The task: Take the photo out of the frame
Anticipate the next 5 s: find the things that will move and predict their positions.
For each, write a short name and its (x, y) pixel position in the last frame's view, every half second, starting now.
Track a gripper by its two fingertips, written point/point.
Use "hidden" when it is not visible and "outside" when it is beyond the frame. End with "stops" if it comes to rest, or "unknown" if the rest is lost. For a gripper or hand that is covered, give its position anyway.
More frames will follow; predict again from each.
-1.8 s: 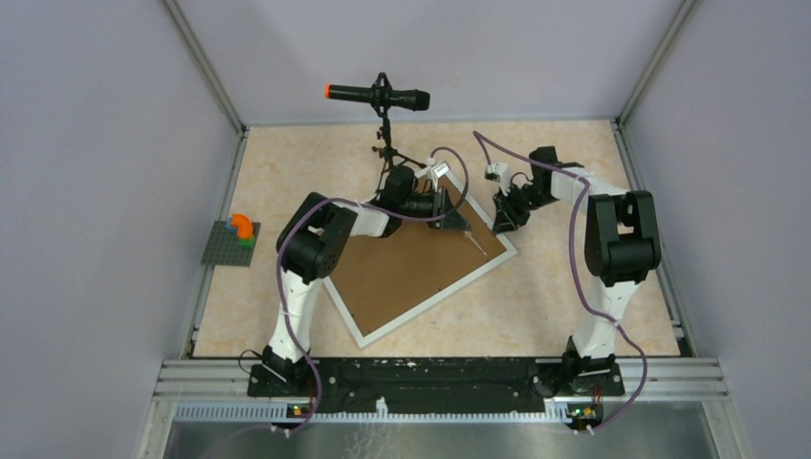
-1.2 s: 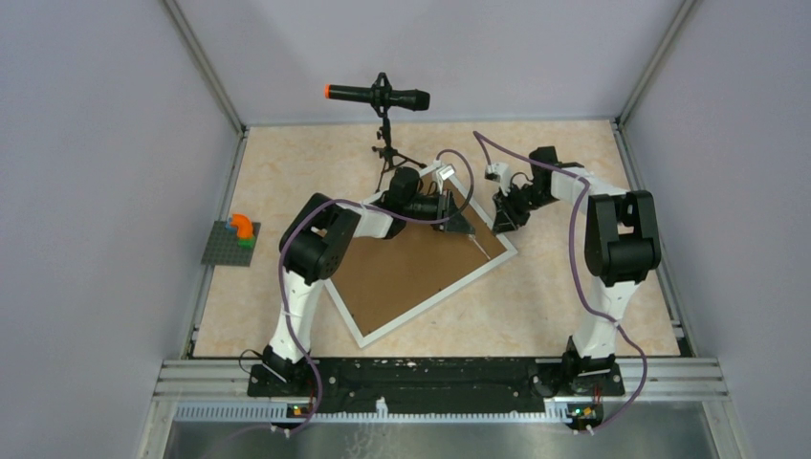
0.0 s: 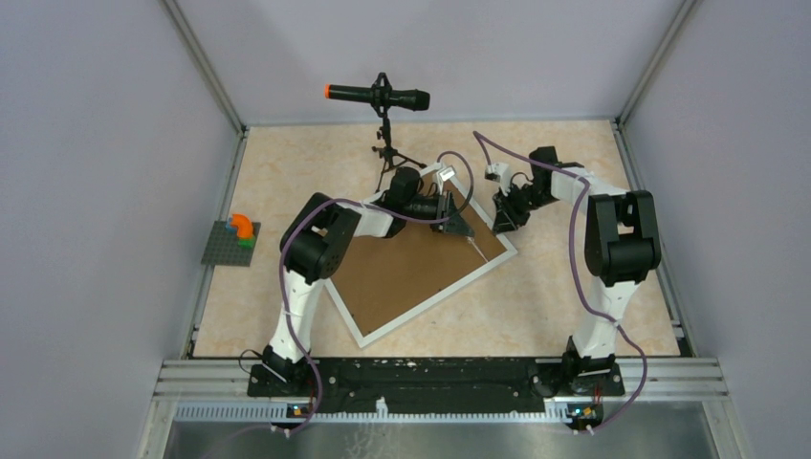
robot's left gripper: (473, 234)/(474, 234) (467, 225)/(469, 224) (474, 231)/(475, 231) (471, 228)/(472, 228) (471, 227)/(472, 227) (473, 230)/(474, 230) (470, 230)/(471, 230) (472, 232)/(473, 232) (478, 231)/(479, 232) (491, 232)/(493, 235) (494, 236)/(496, 239)

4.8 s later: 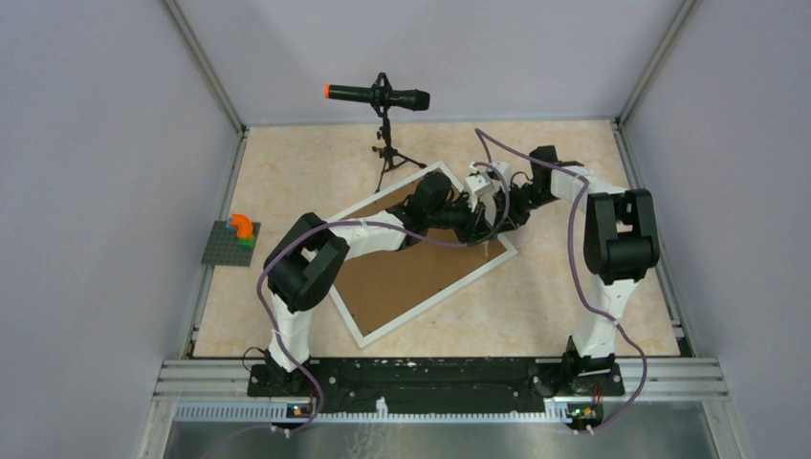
thin clear-handled screwdriver: (485, 245) (475, 236) (424, 232) (405, 235) (398, 237) stops
robot's left gripper: (497, 236)/(498, 239) (486, 224)/(488, 226) (427, 213)/(429, 214) (403, 218)/(405, 218) (400, 219)/(401, 219) stops
robot's right gripper: (493, 231)/(495, 228) (494, 229)/(500, 221) (501, 234)/(505, 211) (491, 275)/(483, 255) (491, 269)/(485, 254) (491, 267)/(488, 261) (491, 266)/(488, 260) (492, 266)/(490, 260) (496, 267)/(489, 244) (492, 271)/(485, 257) (490, 265)/(488, 260)

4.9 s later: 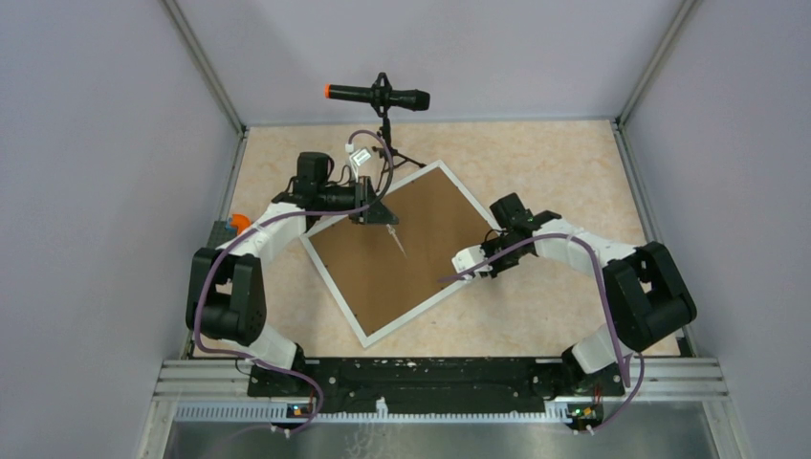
white picture frame with brown backing: (407, 250) (407, 250) (407, 250) (407, 250) (407, 250) (408, 250) (408, 250) (408, 250) (411, 250) (420, 249) (426, 250)
thin clear-handled screwdriver: (395, 237) (395, 237) (395, 237) (395, 239) (395, 240) (395, 239) (393, 238) (389, 221) (394, 215) (421, 232) (427, 230)
robot's left gripper: (397, 219)/(398, 220) (397, 219)/(398, 219) (397, 219)/(398, 219) (398, 222)/(399, 222) (398, 223)/(399, 223) (398, 222)/(399, 222) (397, 222)/(399, 222) (389, 195)/(391, 197) (393, 196)/(395, 199) (408, 200)/(410, 203) (429, 217)/(432, 219)
robot's right gripper: (490, 265)/(488, 261) (492, 265)/(490, 260) (497, 270)/(491, 251) (493, 270)/(486, 252) (491, 266)/(488, 260) (492, 266)/(490, 262) (494, 269)/(488, 241) (503, 241)/(515, 214) (497, 244)/(514, 232) (502, 228)/(503, 228) (511, 203)/(511, 203)

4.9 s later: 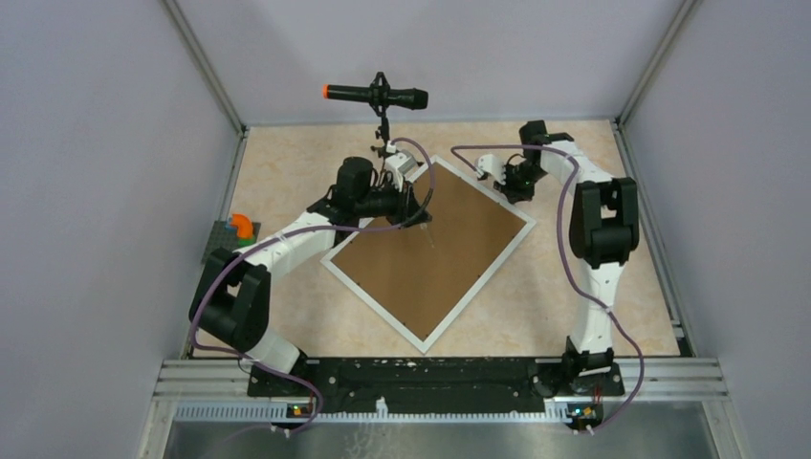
white picture frame with brown backing: (428, 250) (421, 252) (419, 252) (419, 252) (422, 252) (422, 252) (431, 245) (447, 231) (455, 226) stops
thin clear-handled screwdriver: (427, 231) (425, 227) (418, 222) (413, 221) (403, 222) (392, 215) (383, 210) (375, 209) (360, 202) (317, 189) (309, 189)
robot's left gripper: (430, 216)/(432, 218) (427, 208)/(430, 210) (417, 203)/(420, 205) (412, 203)/(415, 205) (400, 203)/(403, 205) (394, 199)/(397, 201) (380, 194)/(383, 195) (375, 193)/(378, 194) (354, 184)/(358, 185) (305, 173)/(308, 173) (301, 173)/(304, 173)
robot's right gripper: (509, 203)/(509, 203) (483, 189)/(488, 174) (471, 197)/(482, 188) (477, 197)/(477, 196) (477, 195)/(478, 192) (475, 198)/(482, 191) (489, 192)/(492, 188) (502, 173)/(513, 156) (437, 208)/(449, 187) (380, 264)/(390, 243) (386, 271)/(388, 263)

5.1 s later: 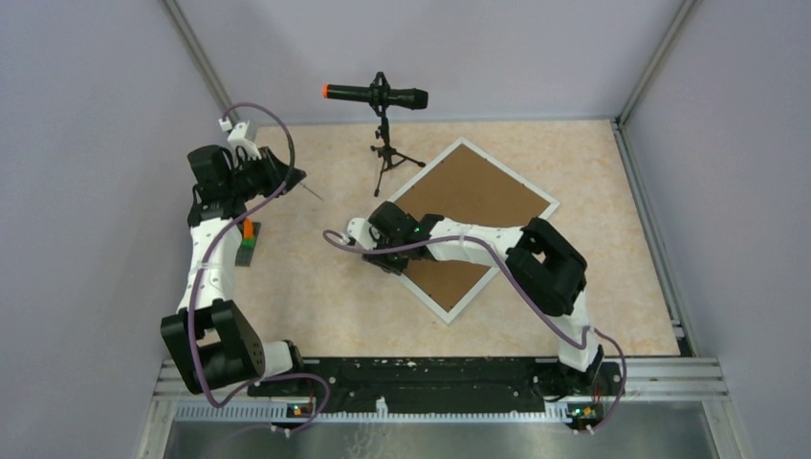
white picture frame with brown backing: (455, 226) (468, 235) (476, 241) (468, 245) (455, 251) (438, 261) (432, 265) stops
thin clear-handled screwdriver: (308, 189) (332, 200) (348, 207) (353, 206) (362, 205) (396, 201) (427, 187) (439, 184) (446, 186) (452, 194) (456, 212)
black microphone on tripod: (381, 119) (381, 119) (381, 119) (371, 120) (356, 122) (338, 123) stops
robot's left gripper: (301, 173)/(304, 173) (317, 181)/(320, 181) (350, 192)/(352, 193) (348, 187)/(351, 188) (356, 189)/(359, 191) (376, 189)/(379, 190) (425, 176)/(427, 177) (440, 170)/(441, 171) (443, 171)/(445, 172) (424, 166)/(430, 174) (444, 203)/(445, 211)
robot's right gripper: (387, 271)/(389, 263) (456, 325)/(452, 299) (519, 211)/(541, 205) (538, 210)/(552, 209) (515, 215)/(522, 214) (489, 228)/(505, 226) (440, 207)/(453, 184) (436, 202)/(440, 196) (442, 203)/(442, 203) (466, 213)/(466, 212) (464, 232)/(464, 232)

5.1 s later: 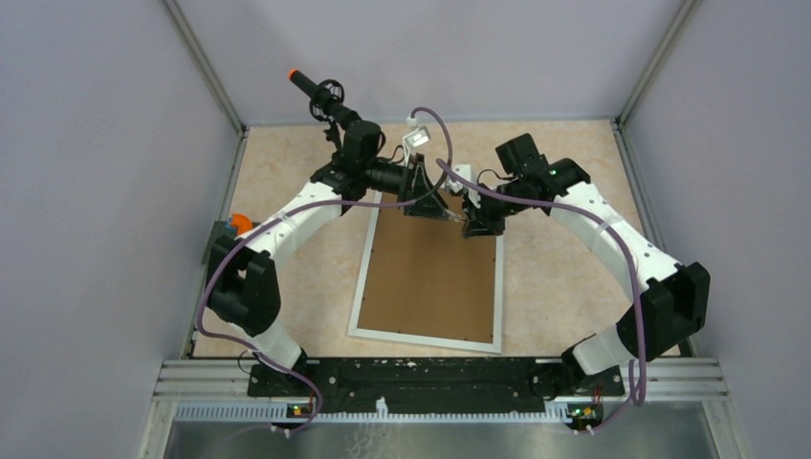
thin clear-handled screwdriver: (457, 217) (459, 217) (464, 212) (471, 204) (475, 200) (468, 207) (468, 218) (468, 217) (470, 213) stops
robot's left gripper: (448, 208)/(449, 216) (453, 219)/(453, 221) (456, 219)/(457, 220) (458, 206)/(460, 205) (468, 197)/(469, 196) (461, 207)/(463, 206) (461, 202)/(459, 208) (461, 206)/(459, 211) (462, 212)/(462, 214) (463, 196)/(465, 197) (460, 205)/(462, 206)
robot's right gripper: (463, 234)/(463, 233) (463, 240)/(466, 221) (509, 210)/(526, 203) (510, 212)/(521, 212) (482, 214)/(490, 203) (481, 209)/(481, 209) (480, 231)/(480, 230) (479, 229)/(479, 229) (481, 229)/(481, 226) (514, 198)/(525, 196) (509, 209)/(517, 210)

